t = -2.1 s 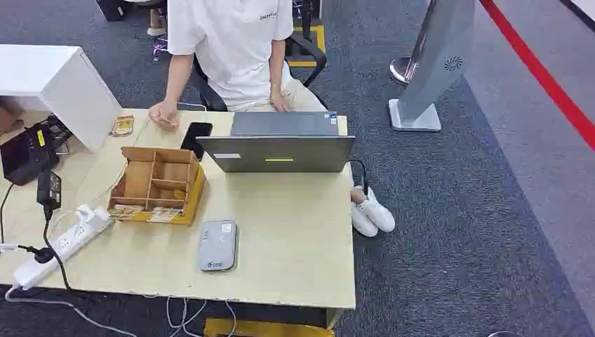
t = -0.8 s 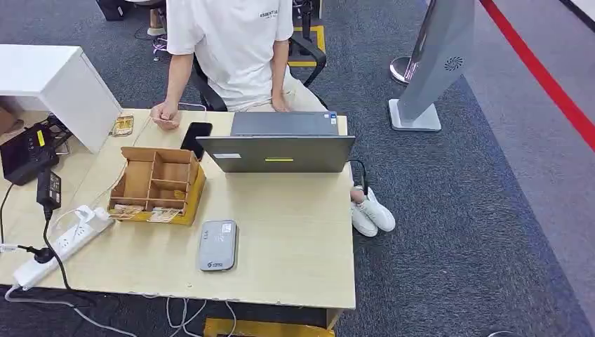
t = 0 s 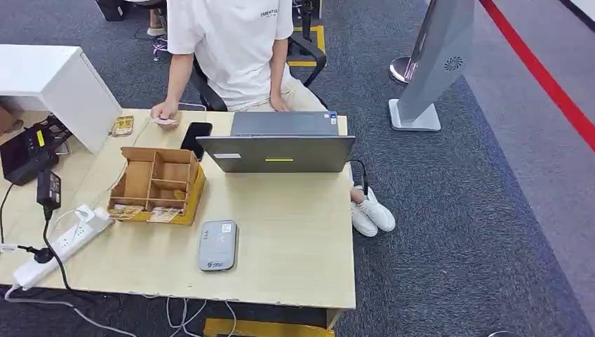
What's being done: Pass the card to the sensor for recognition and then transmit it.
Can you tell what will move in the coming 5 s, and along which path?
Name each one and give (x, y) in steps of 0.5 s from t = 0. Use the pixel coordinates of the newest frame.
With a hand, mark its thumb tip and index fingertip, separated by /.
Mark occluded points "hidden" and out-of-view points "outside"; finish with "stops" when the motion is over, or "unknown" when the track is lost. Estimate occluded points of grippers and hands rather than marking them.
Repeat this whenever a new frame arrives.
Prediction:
white ID card: (165, 121) (128, 129) (95, 137) (73, 144) (55, 132) (61, 91) (104, 90) (147, 204) (156, 246) (182, 236) (208, 239)
black smartphone: (195, 141) (195, 141) (195, 141) (195, 141) (195, 141) (195, 141) (195, 141) (187, 135) (187, 123) stops
robot hand: outside outside (36, 240)/(1, 228) (59, 185)/(6, 182) (48, 141)/(33, 116) (57, 97)/(52, 78) (99, 96)/(94, 81) (142, 209)/(144, 197) (156, 249)/(160, 237) (182, 240)/(186, 228) (214, 244)/(221, 233)
human hand on the left: (165, 117)/(156, 121) (128, 126)/(123, 133) (94, 133)/(93, 142) (74, 139)/(78, 142) (64, 126)/(72, 131) (86, 109)/(96, 118) (205, 121)/(192, 129) (184, 125)/(174, 132) (195, 111)/(177, 119) (190, 110)/(175, 119) (184, 111)/(174, 118)

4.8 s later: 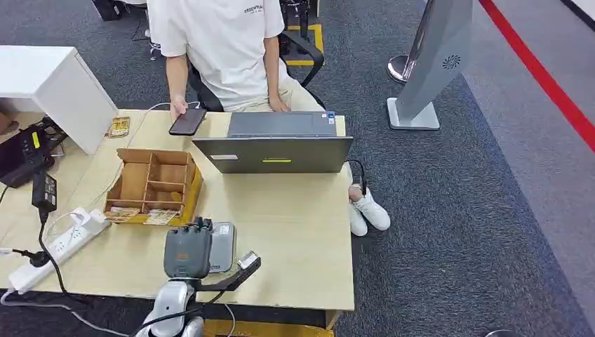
white ID card: (200, 233) (221, 248) (198, 208) (183, 199) (202, 227) (215, 238) (207, 220) (171, 144) (150, 94) (188, 144) (201, 165)
black smartphone: (188, 121) (188, 118) (192, 128) (195, 133) stops
robot hand: (201, 237)/(206, 225) (233, 254)/(244, 244) (197, 213)/(202, 201) (179, 203)/(182, 190) (207, 231)/(214, 219) (228, 248)/(237, 237) (209, 221)/(211, 203) (159, 142)/(152, 108) (124, 86)/(112, 37) (150, 123)/(144, 58) (163, 215)/(167, 156)
human hand on the left: (183, 111)/(175, 119) (185, 111)/(174, 117) (184, 115)/(178, 127) (177, 120)/(177, 131) (158, 122)/(167, 131) (171, 146)/(163, 151) (165, 138)/(159, 144) (144, 96)/(143, 108) (136, 75)/(138, 91) (180, 133)/(179, 144) (200, 160)/(198, 169)

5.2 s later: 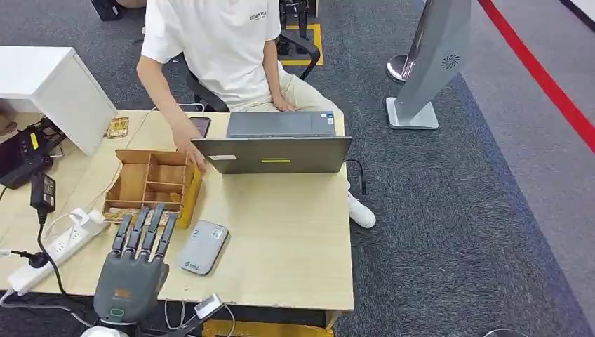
white ID card: (199, 166) (181, 129) (162, 135) (158, 139) stops
gold card in clear sleeve: (161, 217) (161, 217) (161, 217) (161, 217) (161, 217) (161, 217) (161, 217) (155, 219) (155, 215) (144, 162) (112, 125)
robot hand: (165, 267)/(173, 215) (129, 274)/(121, 223) (120, 277)/(112, 229) (142, 249)/(136, 207) (155, 239)/(150, 198) (163, 230)/(160, 192) (157, 228)/(153, 195) (146, 226)/(143, 216) (146, 222)/(143, 212) (130, 167)/(128, 153) (97, 129)/(91, 115)
human hand on the left: (203, 163)/(200, 171) (177, 126)/(187, 137) (156, 132)/(149, 140) (148, 137)/(141, 144) (162, 128)/(164, 138) (174, 121)/(181, 133) (174, 121)/(180, 132) (175, 122)/(181, 137) (174, 121)/(180, 133) (165, 112)/(176, 129) (106, 111)/(126, 125)

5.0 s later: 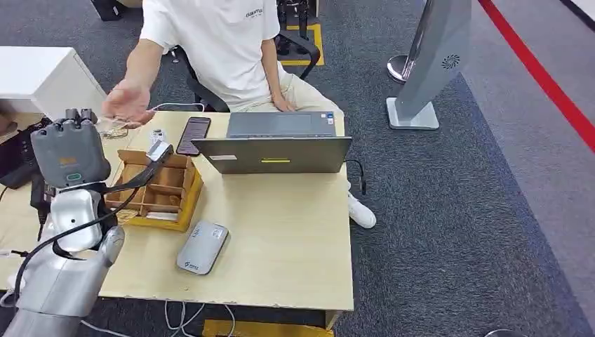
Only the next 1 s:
gold card in clear sleeve: (112, 125) (125, 132) (139, 139)
robot hand: (97, 129)/(91, 115) (84, 180)/(54, 147) (72, 231)/(18, 179)
human hand on the left: (106, 111)/(126, 125) (118, 120)/(131, 132) (130, 128)/(136, 139)

